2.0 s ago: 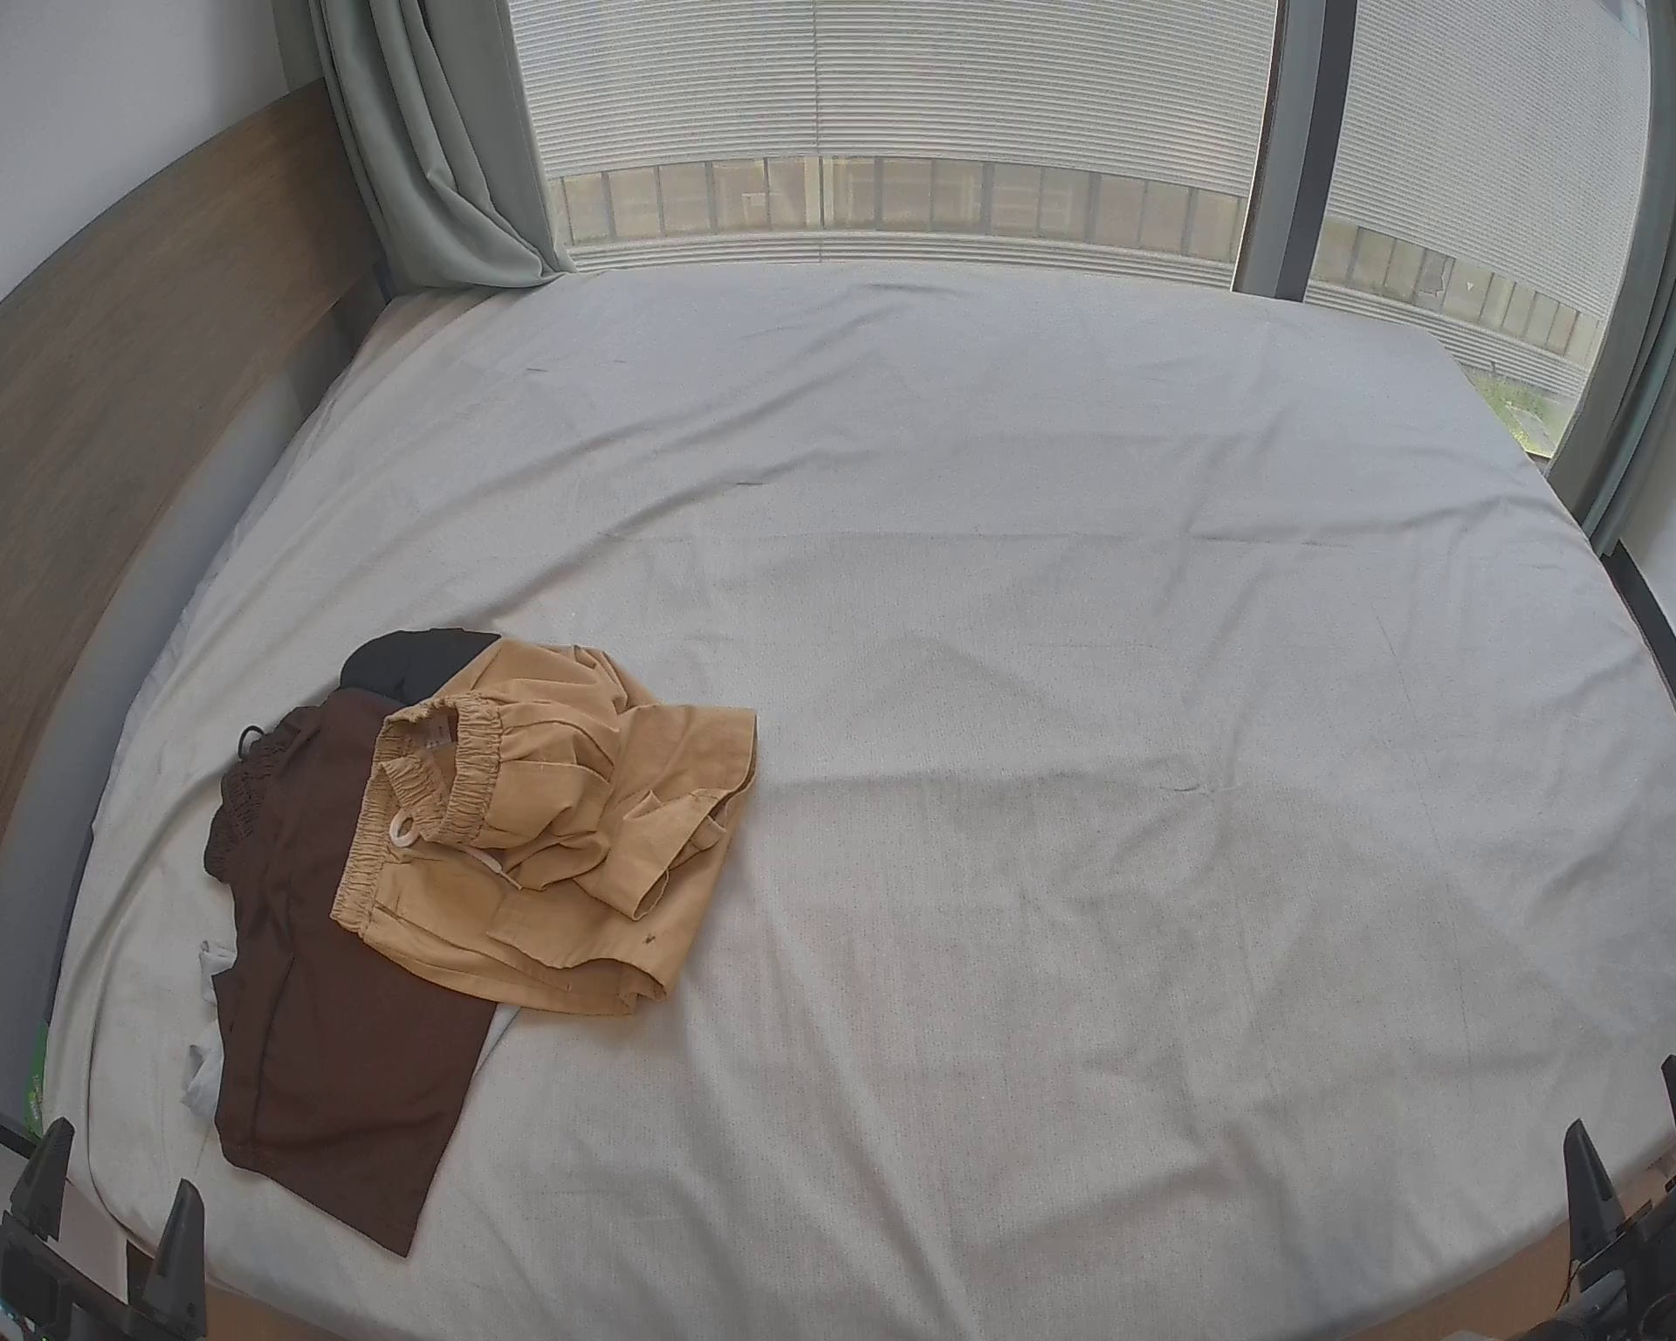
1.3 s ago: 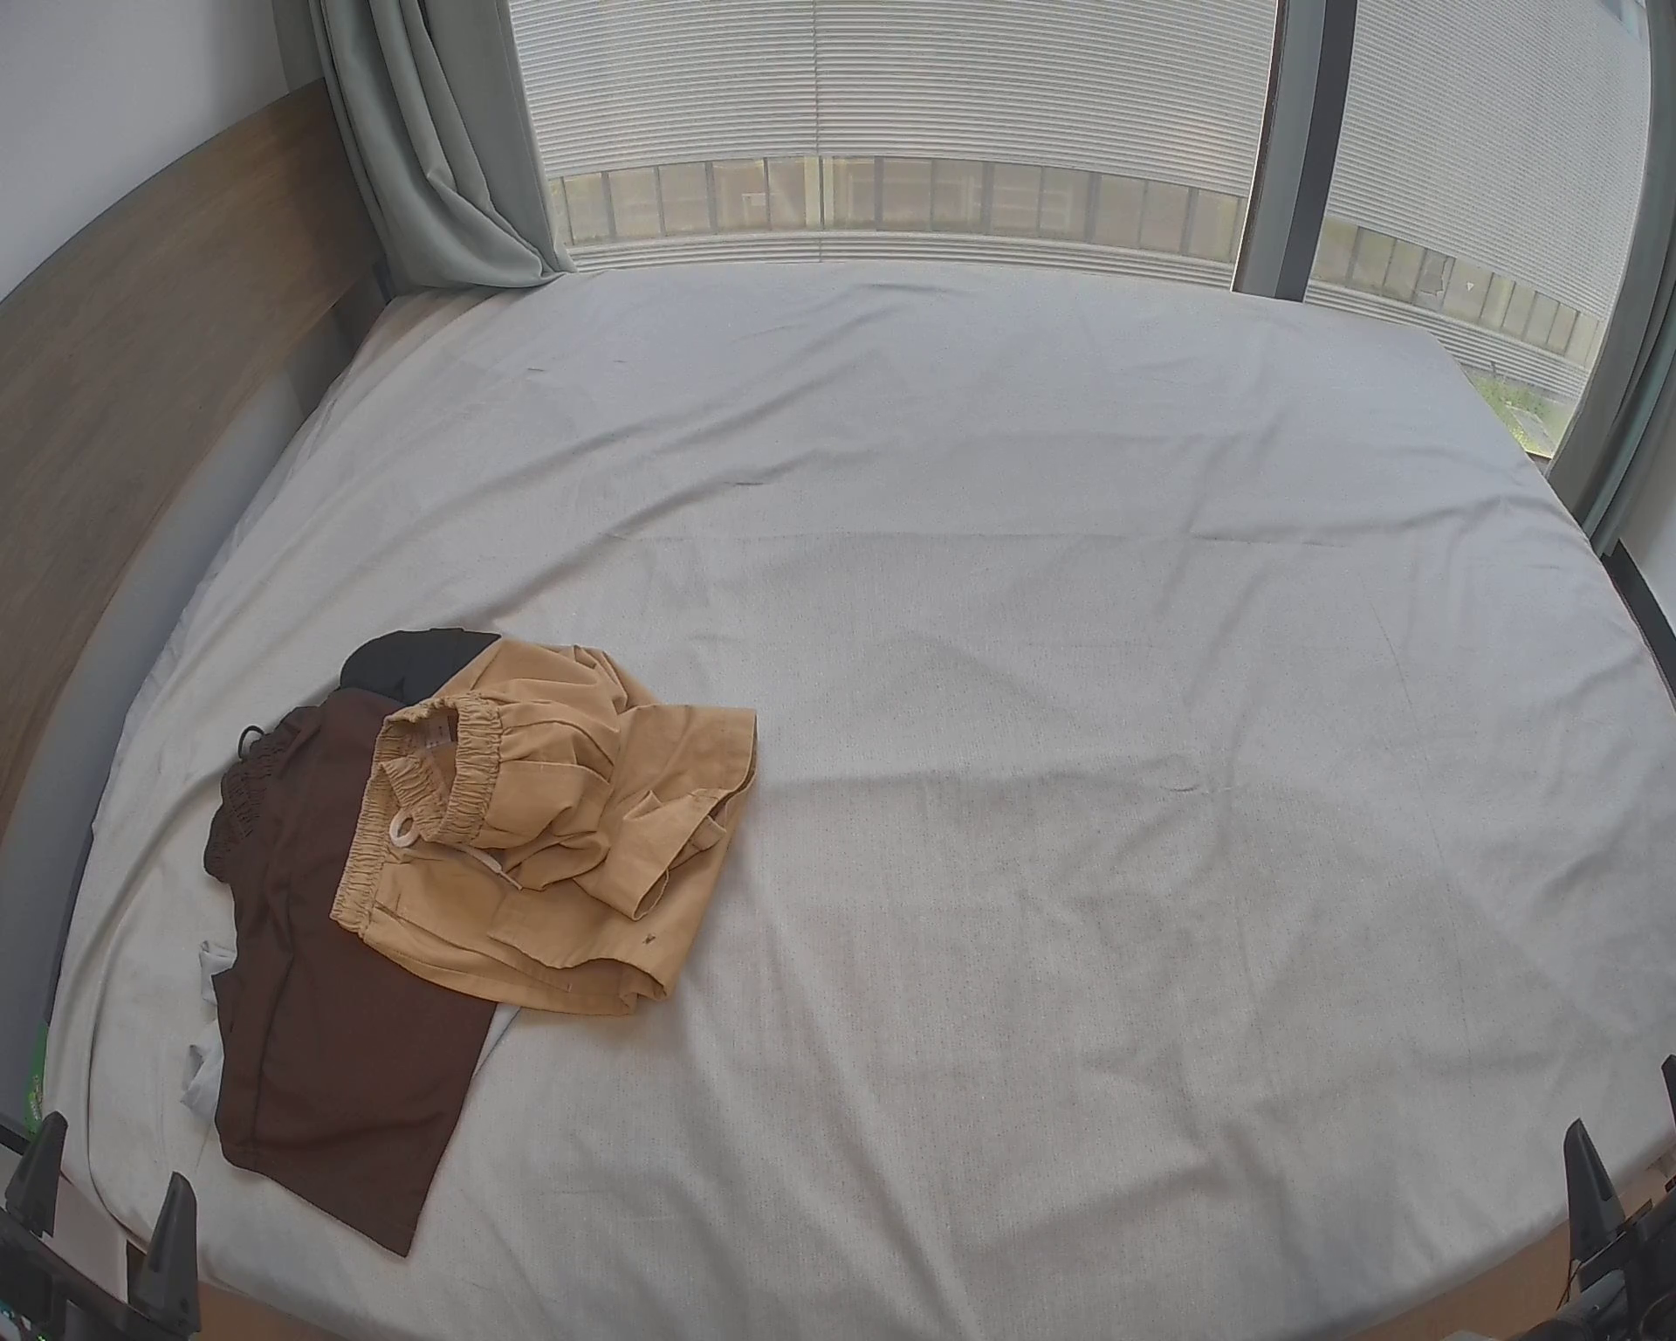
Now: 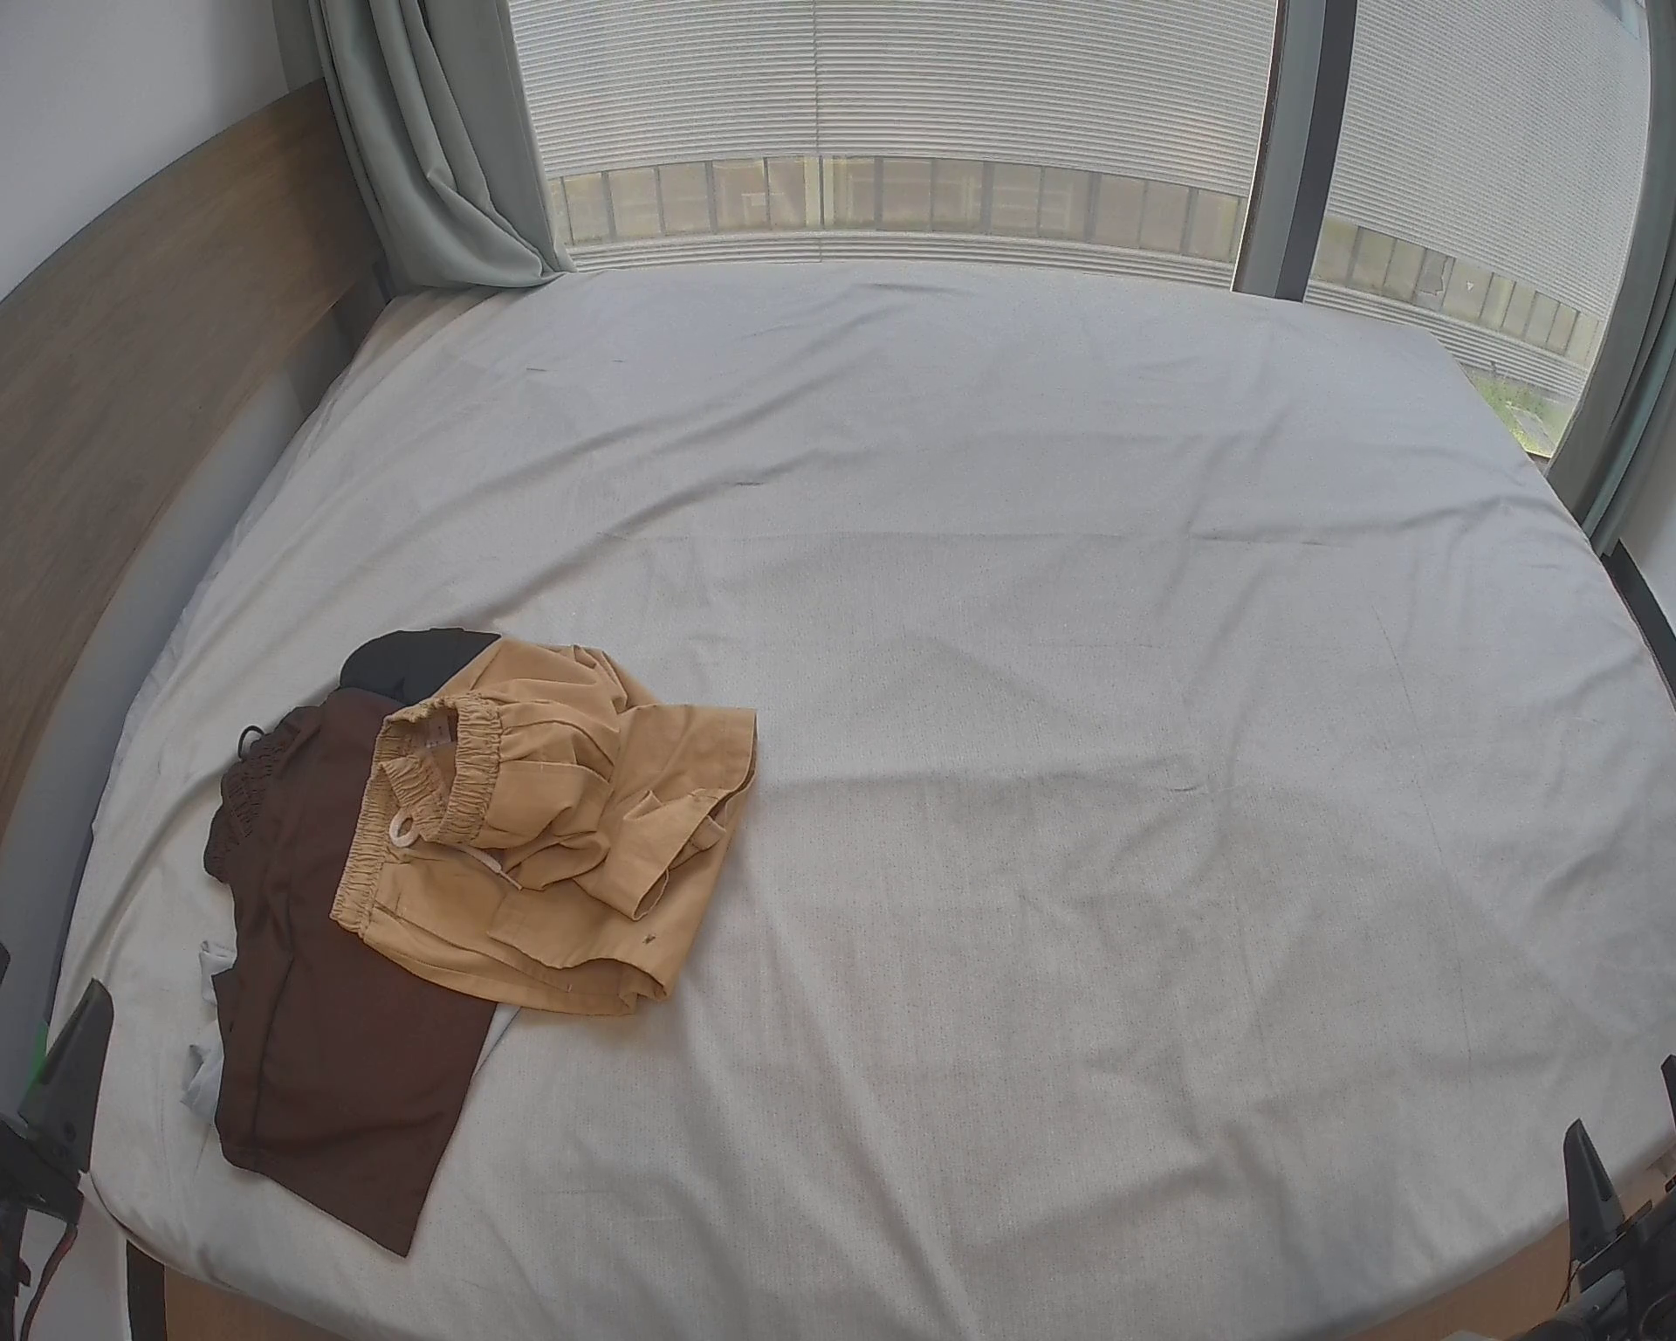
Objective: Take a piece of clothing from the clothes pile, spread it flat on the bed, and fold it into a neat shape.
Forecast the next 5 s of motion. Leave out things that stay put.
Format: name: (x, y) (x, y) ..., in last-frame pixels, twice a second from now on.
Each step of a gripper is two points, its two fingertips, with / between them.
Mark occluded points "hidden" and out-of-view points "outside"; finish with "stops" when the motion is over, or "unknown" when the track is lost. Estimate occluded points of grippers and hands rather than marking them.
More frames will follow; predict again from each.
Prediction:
robot's left gripper: (9, 950)/(103, 992) (70, 904)/(168, 941) (150, 799)/(249, 807) (233, 798)/(329, 801) (295, 753)/(389, 748) (359, 728)/(450, 717) (412, 744)/(502, 736) (460, 749)/(549, 742) (502, 751)/(589, 748) (545, 763)/(550, 763) (510, 796)/(515, 795)

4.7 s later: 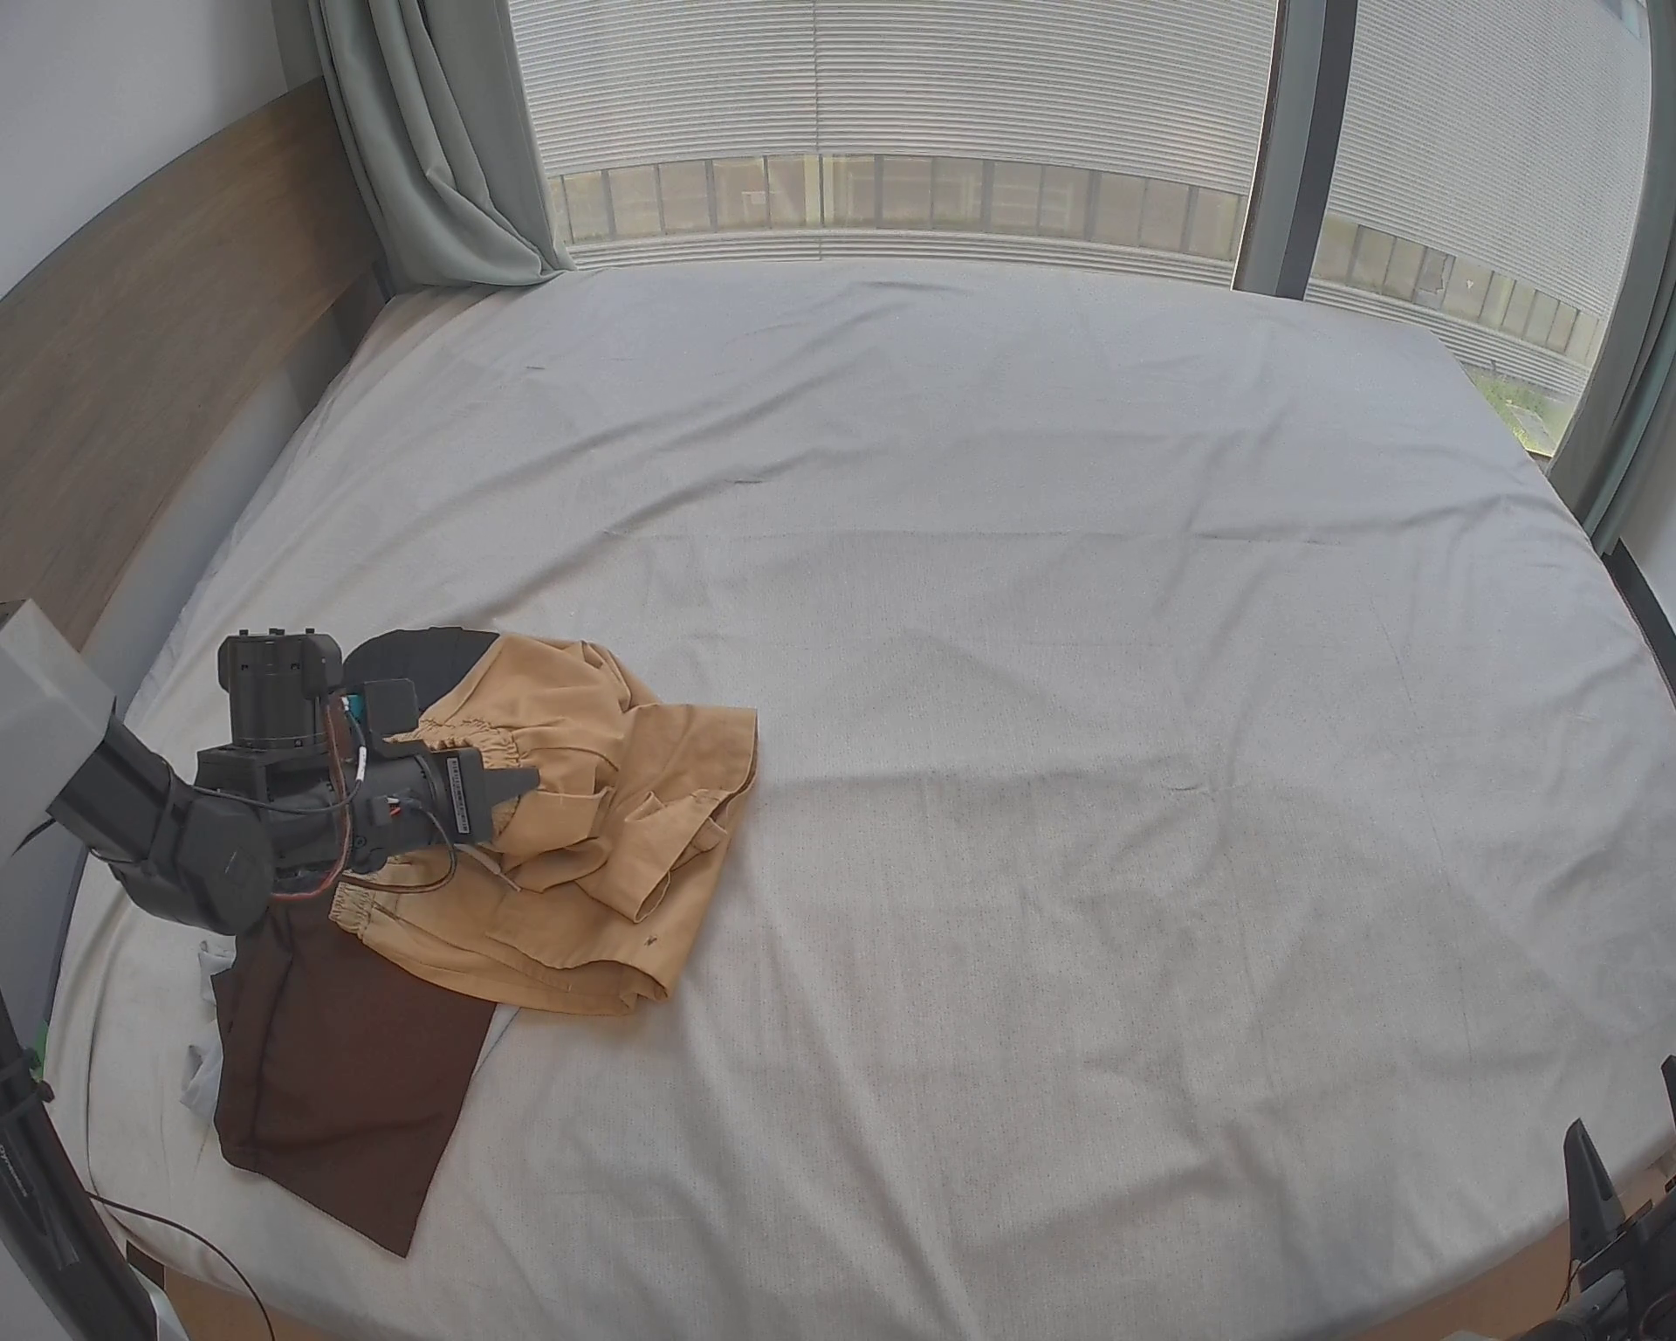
tan drawstring shorts: (547, 828) (556, 828) (555, 833) (542, 847) (529, 861) (566, 882) (638, 907) (709, 933) (924, 867) (982, 901) (943, 995)
robot's left gripper: (534, 783)/(539, 783) (483, 775)/(488, 774) (429, 765)/(434, 764) (373, 764)/(376, 762) (346, 771)/(347, 767) (363, 732)/(362, 726) (474, 684)/(471, 677) (714, 762)/(716, 757) (1123, 651)/(1129, 643) (1283, 69)/(1279, 46) (916, 725)/(918, 717)

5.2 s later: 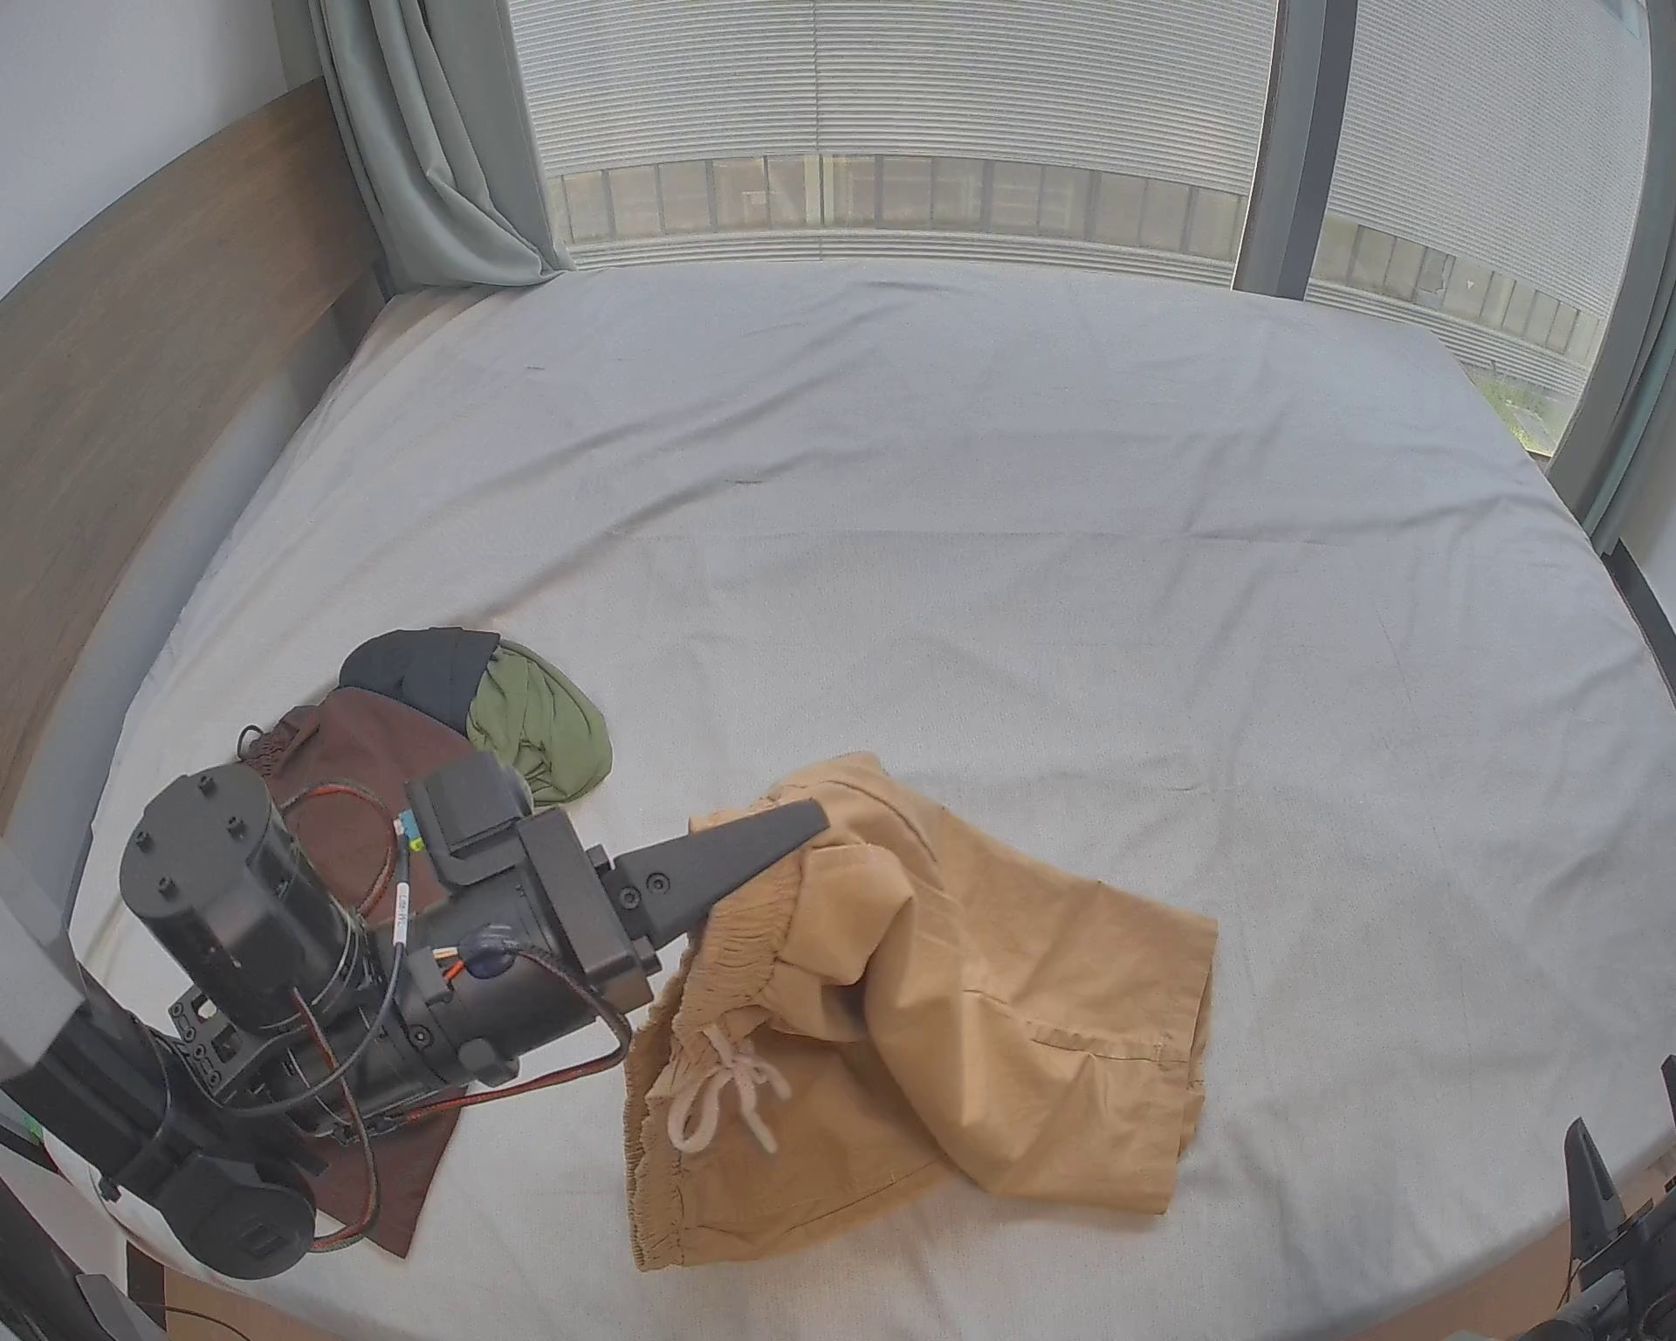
tan drawstring shorts: (904, 1027) (872, 1029) (843, 1027) (832, 1031) stops
robot's left gripper: (810, 826)/(812, 821) (676, 834)/(678, 830) (582, 823)/(586, 821) (541, 854)/(546, 854) (524, 863)/(529, 863) (524, 872)/(529, 872) (525, 868)/(530, 868) (529, 863)/(534, 863) (535, 868)/(540, 868) stops
robot's right gripper: (1578, 1121)/(1668, 1060) (1578, 1121)/(1668, 1060) (1578, 1121)/(1668, 1060) (1574, 1126)/(1665, 1062) (1573, 1127)/(1665, 1062) (1574, 1126)/(1665, 1060) (1634, 1079)/outside (1667, 963)/outside (1575, 949)/(1644, 874) (1480, 992)/(1543, 917) (1389, 1019)/(1448, 942)

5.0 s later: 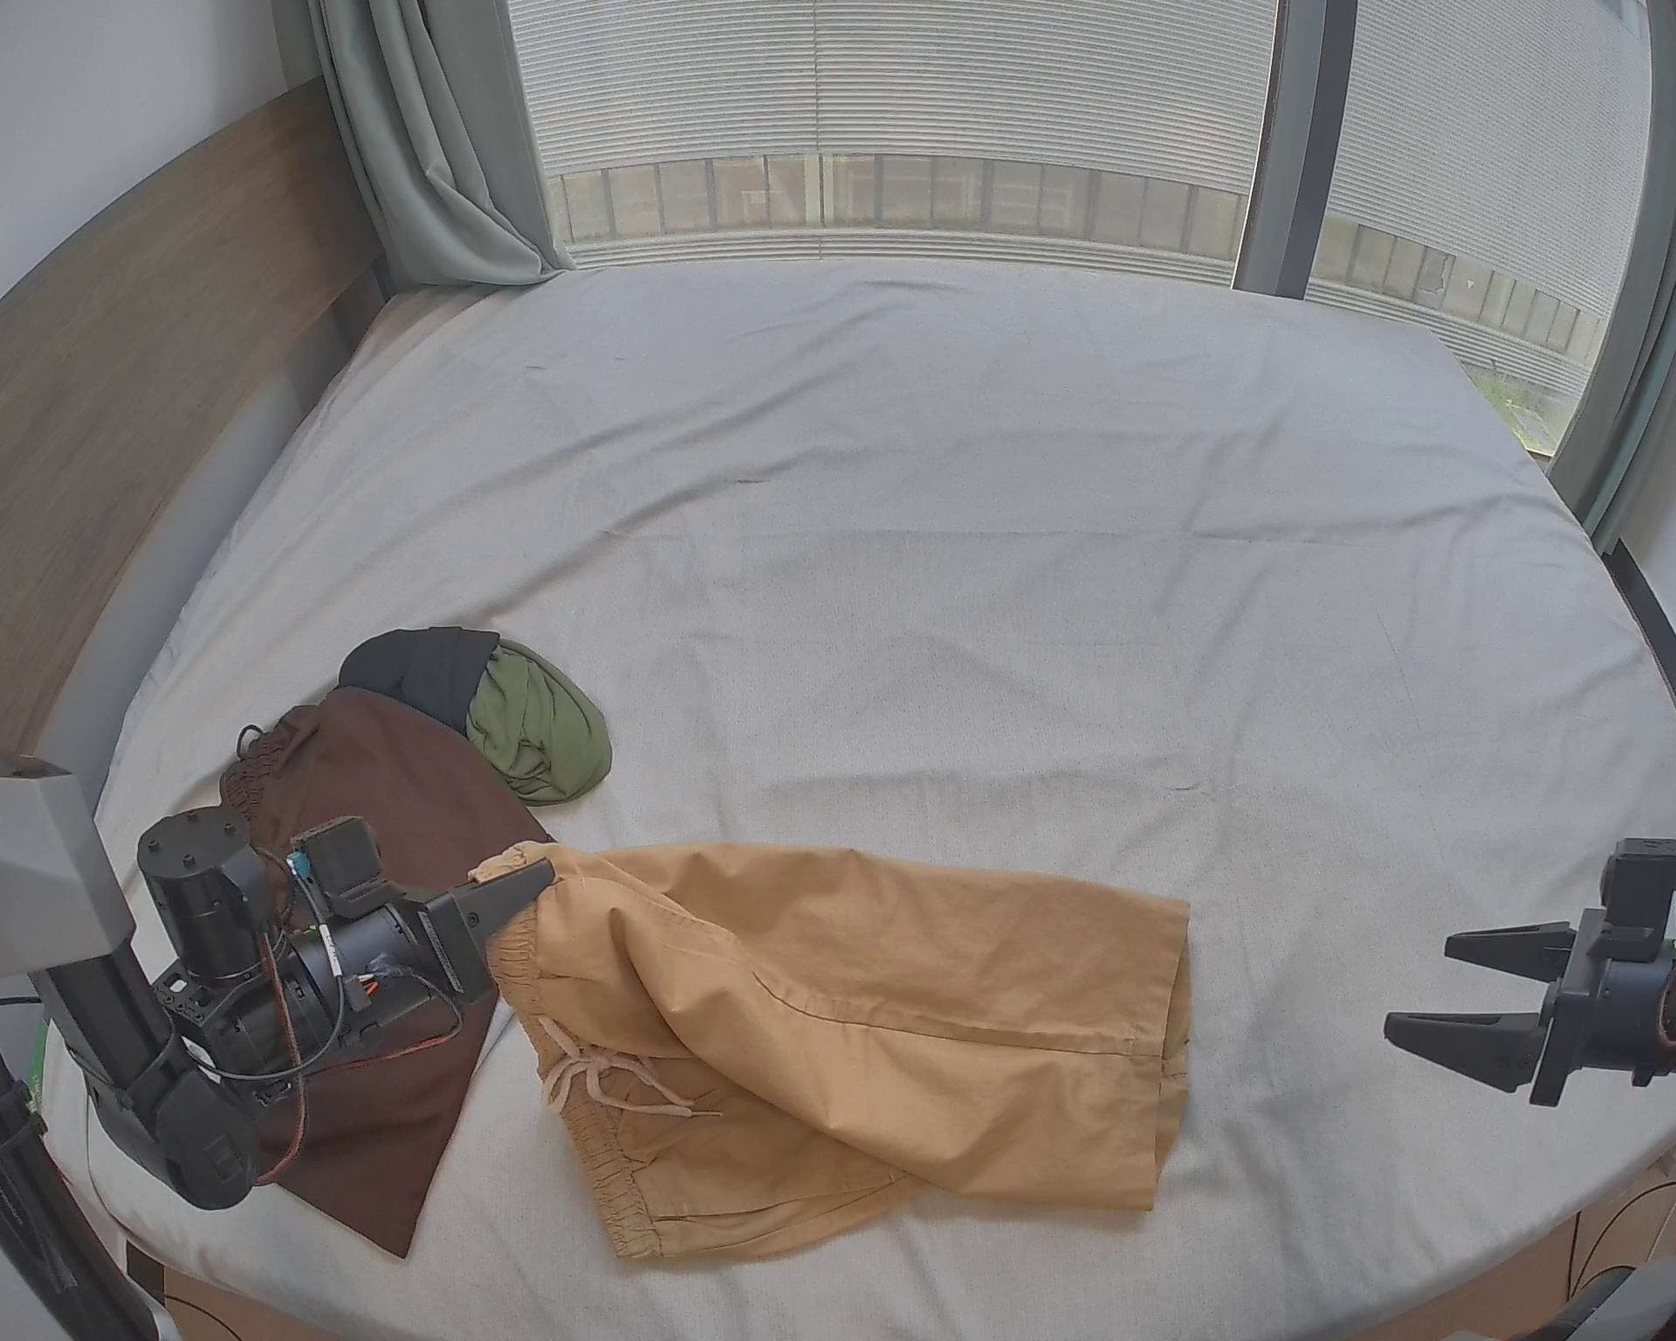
tan drawstring shorts: (820, 1035) (820, 1035) (820, 1035) (820, 1035) (820, 1035) (820, 1035) (820, 1035) (820, 1034) (822, 1025) (824, 1004) (834, 984)
robot's left gripper: (545, 873)/(549, 873) (544, 866)/(549, 866) (544, 857)/(549, 857) (544, 857)/(549, 858) (545, 860)/(550, 860) (545, 860)/(550, 861) (544, 858)/(549, 859) (545, 859)/(550, 859) (547, 850)/(552, 850) (549, 807)/(553, 808) (525, 764)/(529, 766)
robot's right gripper: (1389, 1019)/(1448, 942) (1294, 1010)/(1343, 964) (1222, 996)/(1277, 968) (1175, 1019)/(1235, 996) (1138, 1019)/(1197, 1006) (1104, 1034)/(1169, 1031) (1059, 1041)/(1124, 1039) (1035, 1039)/(1093, 1040) (1075, 1024)/(1078, 1024) (1109, 929)/(1112, 929) (1154, 839)/(1156, 839)

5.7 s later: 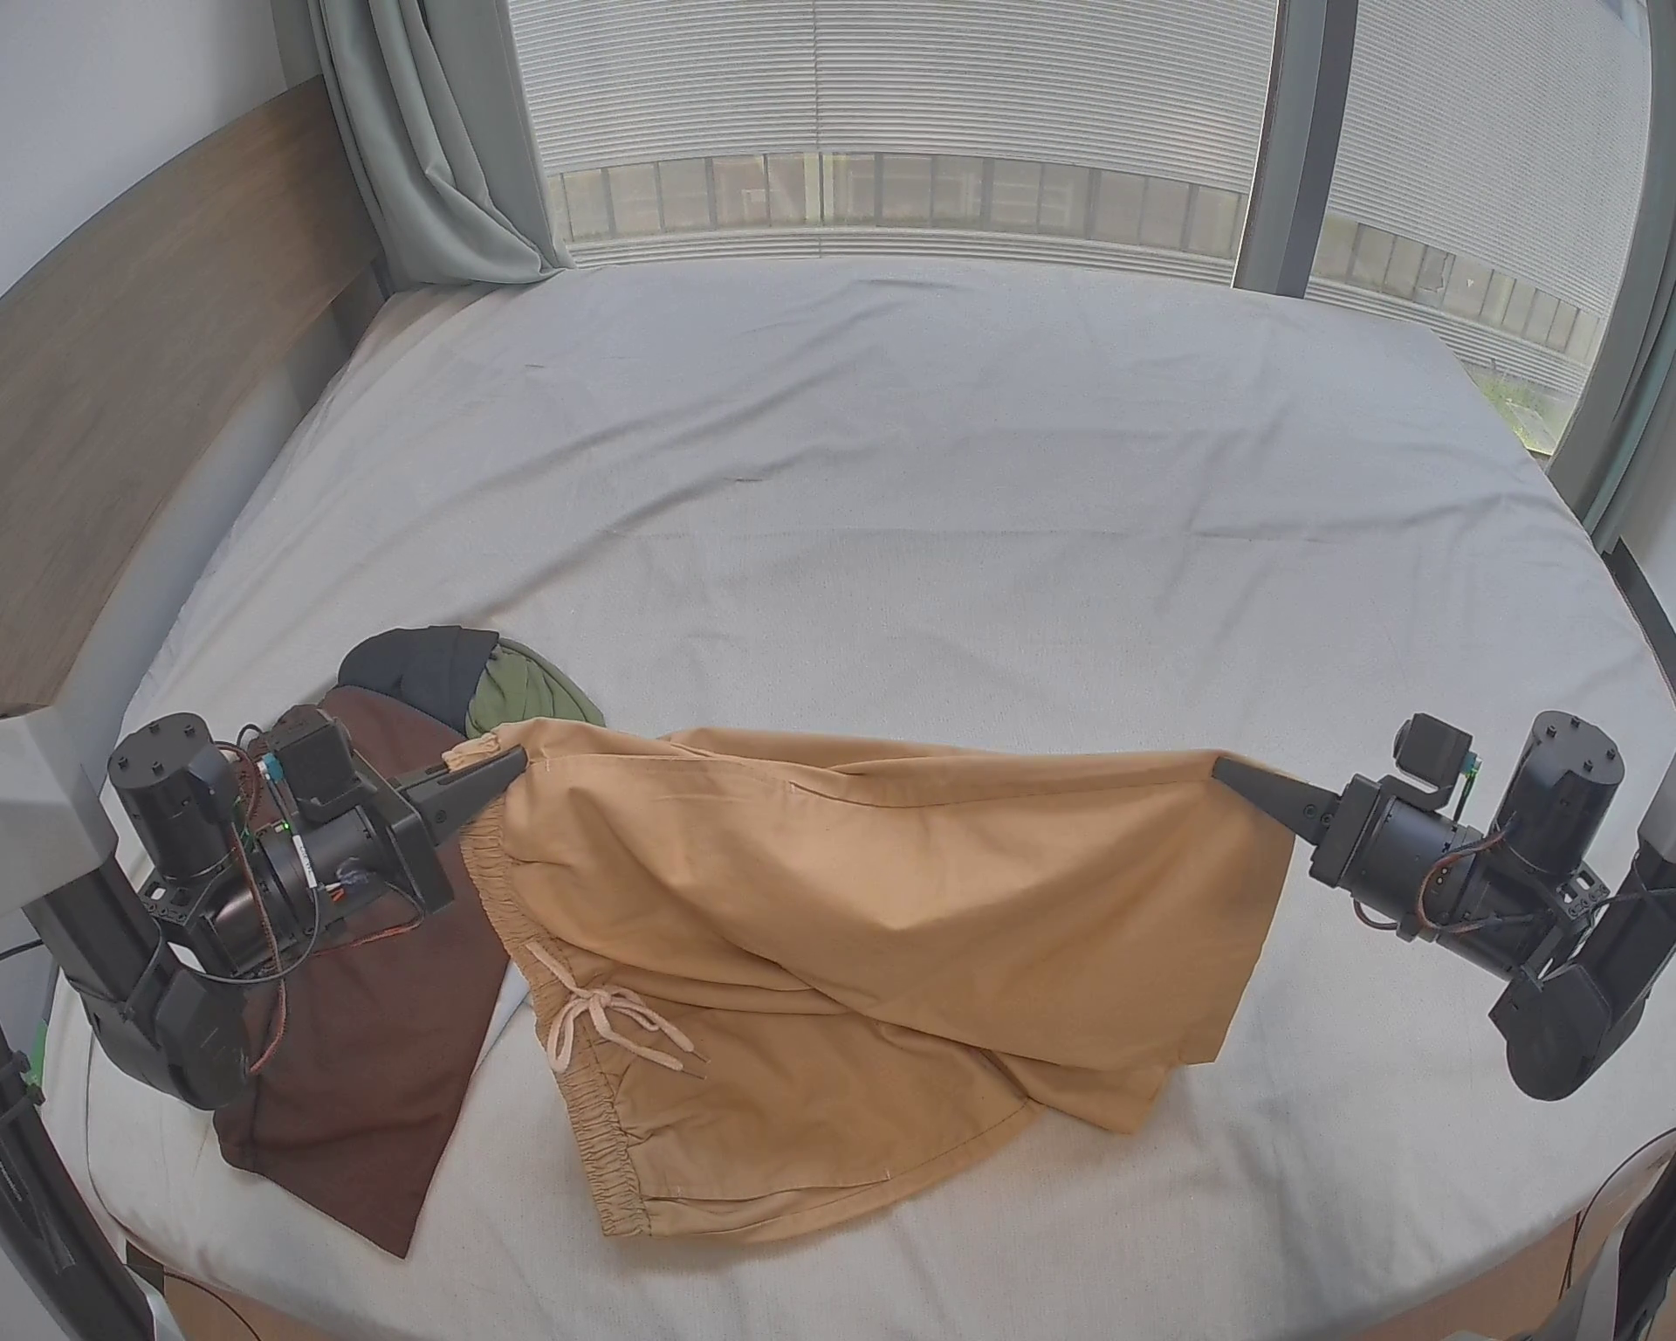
tan drawstring shorts: (848, 956) (862, 940) (867, 925) (866, 919) (864, 893) (867, 859) (868, 851) (859, 849) (854, 851) (849, 865) (841, 886)
robot's left gripper: (516, 756)/(520, 759) (519, 747)/(523, 751) (507, 741)/(512, 744) (510, 742)/(514, 745) (512, 687)/(517, 689) (521, 644)/(525, 646) (545, 632)/(549, 633) (556, 627)/(560, 627) (566, 639)/(570, 639) (547, 646)/(602, 640) (545, 682)/(606, 672)
robot's right gripper: (1220, 761)/(1222, 762) (1251, 729)/(1253, 730) (1269, 714)/(1271, 715) (1254, 713)/(1256, 714) (1242, 648)/(1244, 649) (1232, 603)/(1234, 605) (1211, 580)/(1213, 582) (1179, 570)/(1181, 572) (1152, 584)/(1155, 585) (1135, 585)/(1168, 600) (1146, 654)/(1191, 676)

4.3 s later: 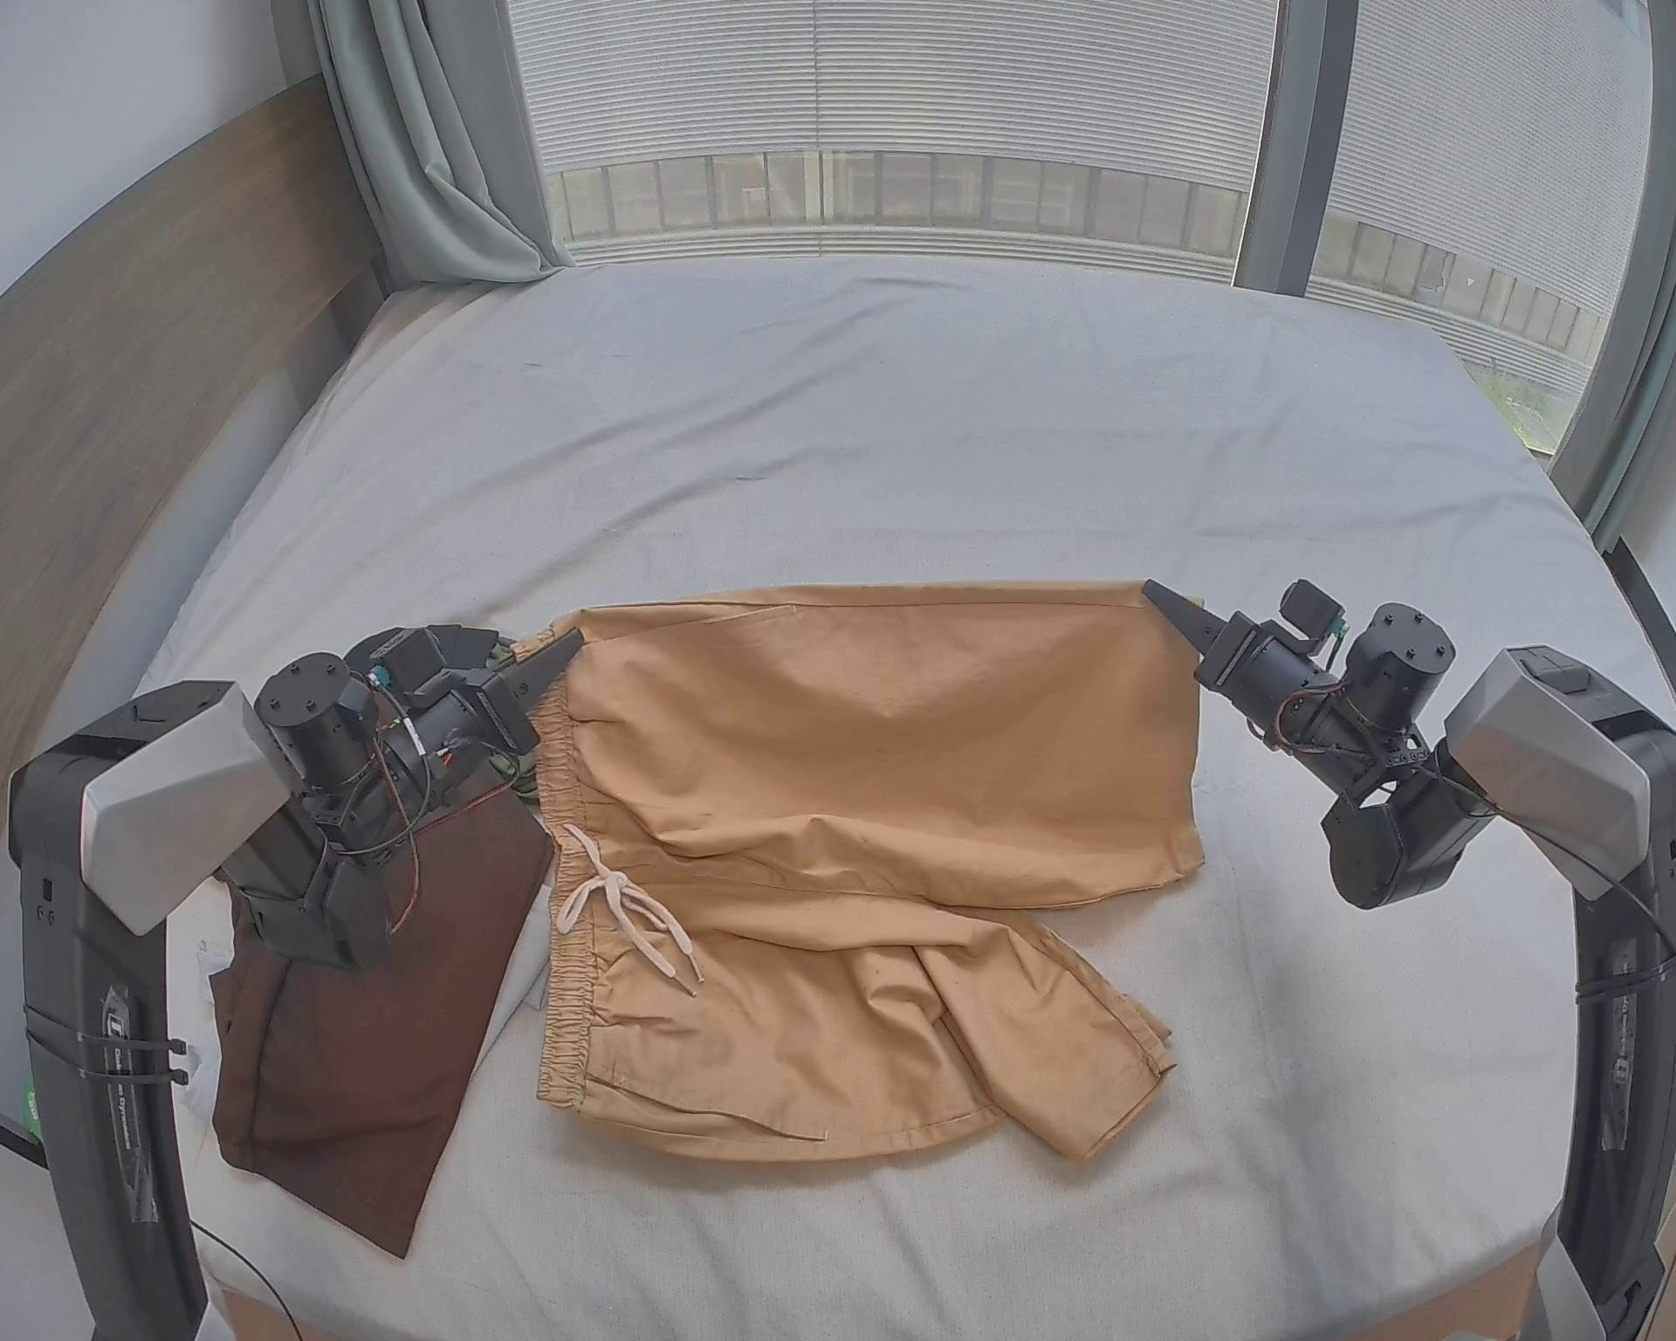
tan drawstring shorts: (854, 854) (841, 883) stops
robot's left gripper: (564, 640)/(577, 640) (550, 661)/(611, 653) (526, 742)/(585, 728) (480, 786)/(522, 782) (475, 823)/(520, 852) (473, 893)/(518, 951) (482, 957)/(523, 1019) (481, 976)/(526, 1039) stops
robot's right gripper: (1150, 585)/(1154, 587) (1137, 626)/(1181, 648) (1159, 692)/(1207, 709) (1164, 802)/(1217, 803) (1169, 862)/(1224, 858) (1159, 947)/(1216, 939) (1144, 1011)/(1207, 996) (1125, 1050)/(1190, 1035) (1088, 1084)/(1155, 1065) (1086, 1074)/(1148, 1056) (1137, 1028)/(1140, 1027)

